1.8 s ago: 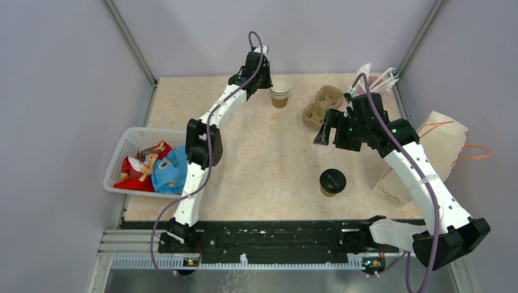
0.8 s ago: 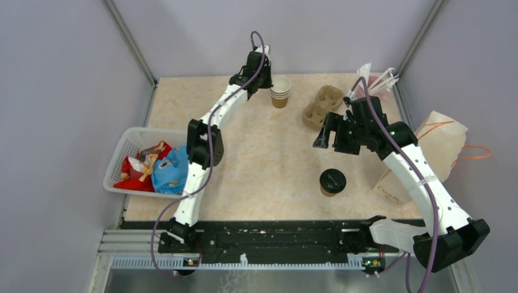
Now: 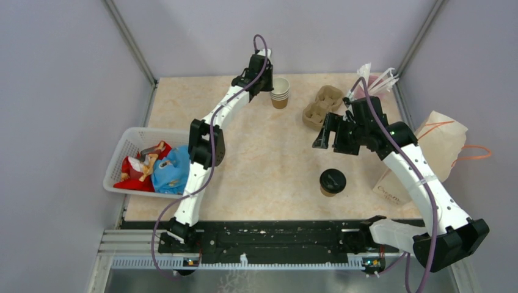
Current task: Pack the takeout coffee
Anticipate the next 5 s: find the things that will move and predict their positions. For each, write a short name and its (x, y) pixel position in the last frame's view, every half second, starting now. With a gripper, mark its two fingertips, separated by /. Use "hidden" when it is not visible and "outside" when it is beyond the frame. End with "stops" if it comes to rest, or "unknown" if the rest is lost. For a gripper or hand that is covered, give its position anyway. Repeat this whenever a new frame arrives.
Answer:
brown paper cup: (280, 91) (280, 91) (280, 91) (280, 90) (281, 91) (282, 101) (283, 102) (283, 102) (282, 102) stops
stack of paper cups: (280, 95) (280, 95) (280, 95) (280, 95) (281, 96) (282, 106) (284, 108) (284, 108) (281, 108) stops
robot's left gripper: (267, 84)/(271, 85) (265, 84)/(272, 84) (267, 83)/(271, 83) (269, 83)/(270, 83) (271, 78)/(272, 78) (272, 91)/(272, 91) (272, 94)/(273, 94) (273, 93)/(273, 93) (272, 93)/(272, 93) (271, 96)/(271, 96) (271, 97)/(271, 97)
robot's right gripper: (314, 145)/(333, 149) (314, 146)/(332, 150) (313, 146)/(332, 151) (313, 146)/(331, 151) (313, 145)/(331, 150) (310, 127)/(325, 136) (298, 106)/(305, 113) (294, 101)/(300, 109) (290, 101)/(296, 108) (288, 107)/(297, 112) (287, 111)/(298, 115)

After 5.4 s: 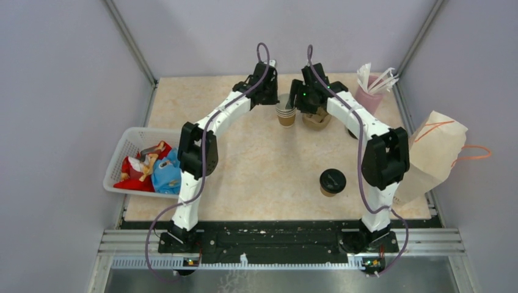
brown paper cup: (286, 106) (286, 105) (286, 104) (287, 103) (288, 105) (288, 106) (288, 107) (288, 108) (286, 106) (284, 116) (282, 136)
robot's left gripper: (276, 100)/(276, 100) (277, 100)/(277, 100) (277, 98)/(278, 98) (279, 95)/(279, 95) (279, 96)/(280, 96) (279, 97)/(279, 97) (270, 98)/(287, 98) (261, 112)/(274, 106) (264, 112)/(276, 105) (262, 114)/(275, 108) (261, 108)/(276, 102)
robot's right gripper: (288, 108)/(300, 111) (293, 94)/(299, 95) (295, 103)/(298, 103) (297, 100)/(299, 100) (296, 104)/(299, 104) (297, 101)/(298, 101) (296, 106)/(296, 106) (298, 105)/(298, 105) (297, 105)/(297, 105) (296, 100)/(296, 100) (299, 89)/(299, 89)

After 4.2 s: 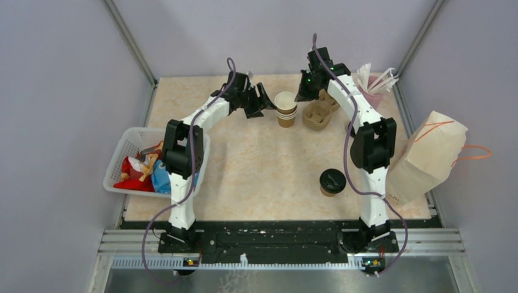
brown paper cup: (286, 105) (283, 125) (281, 145) (278, 168) (274, 189) stops
black plastic lid: (360, 129) (360, 129) (360, 129) (360, 129) (360, 129) (360, 129) (360, 129) (360, 129) (360, 129) (360, 129) (343, 131)
robot's left gripper: (263, 115)/(275, 108) (261, 112)/(275, 106) (257, 104)/(275, 98) (232, 104)/(253, 100) (226, 125)/(247, 119) (231, 127)/(252, 122) (237, 132)/(257, 127) (239, 133)/(259, 129) (239, 133)/(259, 130) (239, 133)/(259, 129) (249, 168)/(267, 163)
robot's right gripper: (295, 101)/(295, 101) (297, 96)/(297, 96) (307, 95)/(307, 95) (285, 161)/(285, 161) (282, 179)/(285, 177) (335, 130)/(349, 132) (348, 126)/(354, 126) (350, 127)/(351, 127) (350, 127)/(350, 127) (352, 123)/(352, 123) (343, 115)/(343, 115)

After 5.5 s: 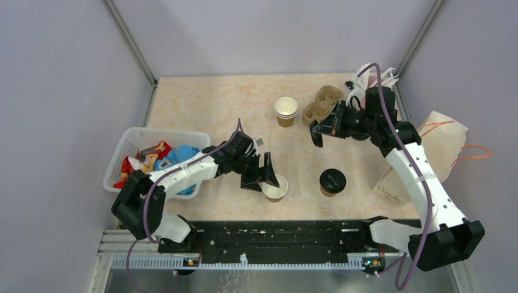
black plastic lid: (316, 134) (302, 137) (283, 131) (275, 126) (275, 126) (275, 126) (274, 128) (276, 149) (280, 182) (277, 186) (277, 186)
robot's left gripper: (262, 189)/(279, 185) (260, 180)/(278, 177) (266, 136)/(276, 125) (268, 131)/(277, 119) (268, 130)/(276, 116) (268, 130)/(276, 117) (268, 130)/(276, 118) (262, 149)/(275, 140) (270, 177)/(289, 181) (268, 178)/(287, 188) (268, 178)/(287, 189)
robot's right gripper: (314, 129)/(314, 129) (305, 132)/(305, 132) (284, 124)/(284, 124) (281, 118)/(281, 118) (280, 118)/(280, 118) (279, 118)/(279, 118) (279, 118)/(279, 118) (309, 125)/(314, 131) (314, 144)/(321, 149) stops

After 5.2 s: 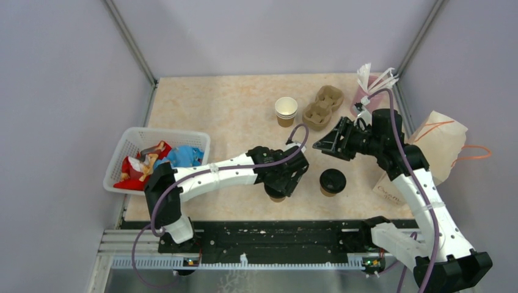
robot's left gripper: (269, 178)/(287, 189) (268, 178)/(289, 191) (261, 171)/(281, 177) (253, 186)/(263, 185) (257, 186)/(264, 184) (258, 187)/(265, 185) (258, 188)/(265, 186) (256, 180)/(268, 179) (261, 170)/(276, 169) (269, 176)/(276, 176) (269, 187)/(275, 186)
robot's right gripper: (314, 145)/(321, 150) (314, 146)/(321, 150) (302, 168)/(308, 170) (292, 187)/(295, 187) (290, 186)/(292, 187) (290, 187)/(291, 187) (289, 188)/(291, 188) (291, 181)/(294, 182) (289, 190)/(296, 191) (286, 186)/(290, 187) (281, 174)/(287, 174)

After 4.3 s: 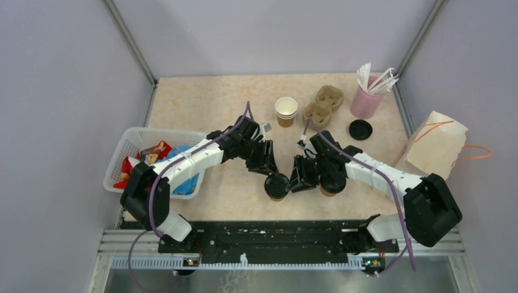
robot's left gripper: (269, 173)/(279, 173) (267, 184)/(273, 183) (265, 184)/(273, 182) (261, 184)/(267, 182) (263, 186)/(268, 185) (263, 187)/(269, 185) (264, 188)/(269, 186) (262, 188)/(269, 186) (256, 183)/(268, 182) (257, 168)/(274, 166) (257, 147)/(275, 149)
robot's right gripper: (287, 190)/(291, 191) (284, 178)/(289, 178) (284, 173)/(293, 173) (295, 178)/(298, 178) (294, 179)/(297, 180) (293, 180)/(296, 181) (292, 181)/(295, 181) (293, 180)/(296, 181) (294, 170)/(301, 171) (305, 168)/(317, 168) (318, 122)/(330, 126)

